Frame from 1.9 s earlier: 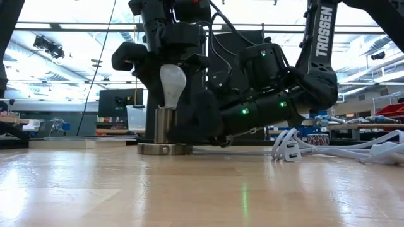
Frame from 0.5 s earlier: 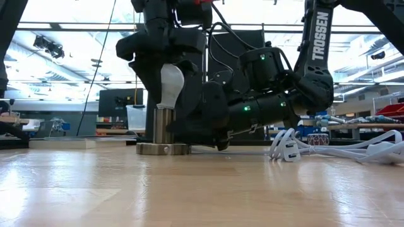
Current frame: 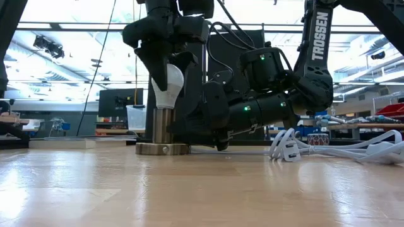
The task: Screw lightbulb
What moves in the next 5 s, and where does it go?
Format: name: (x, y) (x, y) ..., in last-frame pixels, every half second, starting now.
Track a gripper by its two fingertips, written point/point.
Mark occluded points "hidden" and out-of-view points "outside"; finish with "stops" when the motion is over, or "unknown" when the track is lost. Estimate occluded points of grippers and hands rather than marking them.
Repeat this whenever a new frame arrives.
white light bulb: (167, 88) (167, 88) (167, 88) (169, 88) (203, 121) (236, 133) (258, 137) (242, 137) (233, 137) (234, 137) (248, 138)
robot's left gripper: (182, 101)/(166, 97) (190, 87)/(177, 80) (199, 39)/(196, 22) outside (131, 24)/(132, 8) (109, 71)/(110, 57) (126, 89)/(138, 76) (136, 83)/(153, 69) (138, 83)/(155, 66) stops
robot's right gripper: (169, 129)/(176, 138) (169, 129)/(176, 138) (185, 117)/(189, 128) (209, 76)/(211, 91) (206, 26)/(209, 43) (248, 85)/(257, 92) (265, 95)/(261, 98) (236, 111)/(234, 115) (222, 123)/(221, 124) (252, 127)/(250, 131) (267, 116)/(261, 120)

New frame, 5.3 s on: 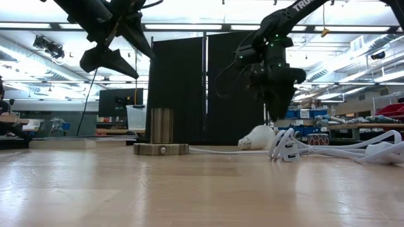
white light bulb: (259, 138) (265, 138) (268, 137) (267, 137) (264, 137) (259, 137) (256, 136) (262, 100) (247, 59) (230, 62) (219, 63)
robot's left gripper: (140, 82)/(155, 64) (139, 83)/(154, 64) (139, 82)/(152, 62) (140, 80)/(153, 58) (141, 80)/(154, 58) (141, 80)/(155, 58) (142, 79)/(155, 57) (108, 96)/(119, 78) (120, 130)/(128, 113) (140, 138)/(142, 140) (157, 145)/(165, 146)
robot's right gripper: (283, 119)/(275, 122) (297, 118)/(290, 122) (287, 117)/(280, 119) (278, 123)/(266, 126) (268, 142)/(256, 142) (253, 151)/(245, 150) (251, 149)/(246, 149) (255, 103)/(248, 109) (234, 59)/(230, 69) (212, 59)/(210, 71) (202, 64)/(201, 75)

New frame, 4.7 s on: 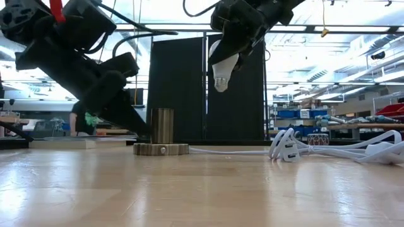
white light bulb: (223, 64) (217, 63) (214, 62) (219, 65) (225, 68) (223, 63) (214, 55) (203, 68) (203, 86) (206, 89) (210, 94)
brushed metal lamp base with socket: (162, 135) (173, 135) (183, 135) (187, 135) (192, 135) (194, 135) stops
white bundled power cord with plug: (336, 147) (341, 147) (346, 148) (348, 148) (350, 148) stops
robot's left gripper: (148, 138)/(153, 139) (170, 145)/(179, 146) (210, 134)/(220, 135) (221, 129)/(232, 127) (217, 116)/(228, 109) (204, 97)/(217, 83) (169, 102)/(177, 90) (157, 125)/(169, 116) (162, 120)/(176, 108) (178, 136)/(193, 123) (183, 140)/(200, 129)
robot's right gripper: (210, 62)/(208, 74) (197, 58)/(196, 71) (200, 60)/(198, 73) (215, 68)/(211, 81) (215, 68)/(211, 81) (216, 64)/(211, 78) (199, 44)/(193, 59) (185, 62)/(181, 75) (185, 84)/(182, 94) (190, 85)/(185, 98) (196, 79)/(189, 92)

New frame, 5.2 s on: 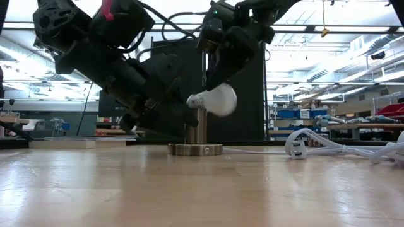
white light bulb: (215, 100) (276, 137) (285, 137) (278, 137) (284, 137) (285, 137) (285, 137) (282, 133) (273, 111) (264, 80) (263, 67)
brushed metal lamp base with socket: (196, 135) (194, 135) (194, 135) (195, 135) (198, 135) (198, 135) (199, 135) (200, 135) (200, 135) (200, 135) (208, 135)
robot's left gripper: (183, 140)/(200, 129) (183, 142)/(200, 130) (183, 144)/(200, 131) (184, 145)/(201, 131) (185, 147)/(202, 130) (184, 148)/(202, 130) (185, 149)/(202, 130) (185, 149)/(202, 130) (186, 150)/(201, 131) (191, 140)/(204, 134) (202, 129)/(207, 128)
robot's right gripper: (208, 89)/(200, 101) (227, 107)/(222, 117) (276, 111)/(269, 124) (270, 119)/(262, 123) (281, 135)/(272, 140) (284, 145)/(276, 148) (280, 143)/(273, 144) (279, 149)/(274, 149) (269, 129)/(264, 132) (255, 77)/(247, 85) (259, 75)/(252, 84)

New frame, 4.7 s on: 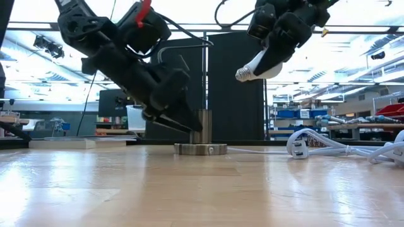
white light bulb: (261, 66) (264, 67) (266, 68) (275, 71) (276, 83) (271, 91) (267, 94) (263, 99) stops
brushed metal lamp base with socket: (201, 135) (213, 136) (244, 136) (263, 136) (263, 136) (263, 136) (261, 136) stops
white bundled power cord with plug: (353, 148) (355, 148) (364, 148) (370, 148) stops
robot's left gripper: (195, 135)/(204, 133) (205, 128)/(208, 128) (240, 132)/(243, 132) (257, 123)/(260, 123) (249, 95)/(251, 94) (245, 100)/(248, 99) (243, 109)/(246, 109) (243, 112)/(246, 111) (247, 125)/(250, 124) (246, 132)/(249, 132) (249, 130)/(252, 129)
robot's right gripper: (255, 73)/(248, 82) (258, 76)/(252, 84) (261, 77)/(254, 85) (268, 80)/(263, 87) (269, 92)/(264, 97) (266, 98)/(260, 102) (256, 96)/(251, 99) (256, 108)/(250, 111) (255, 104)/(247, 109) (261, 110)/(249, 113) (260, 109)/(249, 111)

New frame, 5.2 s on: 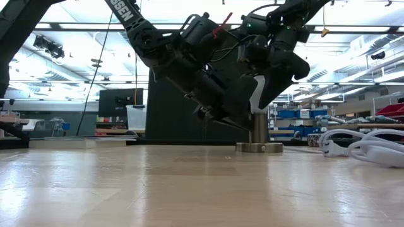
brushed metal lamp base with socket: (259, 136) (267, 136) (271, 136) stops
robot's left gripper: (250, 127)/(253, 127) (251, 125)/(254, 124) (258, 125)/(261, 124) (255, 135)/(273, 129) (267, 136)/(283, 134) (270, 138)/(281, 137) (268, 139)/(279, 137) (268, 140)/(280, 139) stops
robot's right gripper: (260, 108)/(247, 111) (264, 107)/(252, 111) (268, 108)/(256, 112) (267, 108)/(257, 112) (266, 108)/(256, 112) (266, 108)/(257, 113) (263, 108)/(262, 115) (266, 110)/(272, 117) (276, 84)/(275, 94) (286, 96)/(278, 107) (268, 86)/(252, 97)

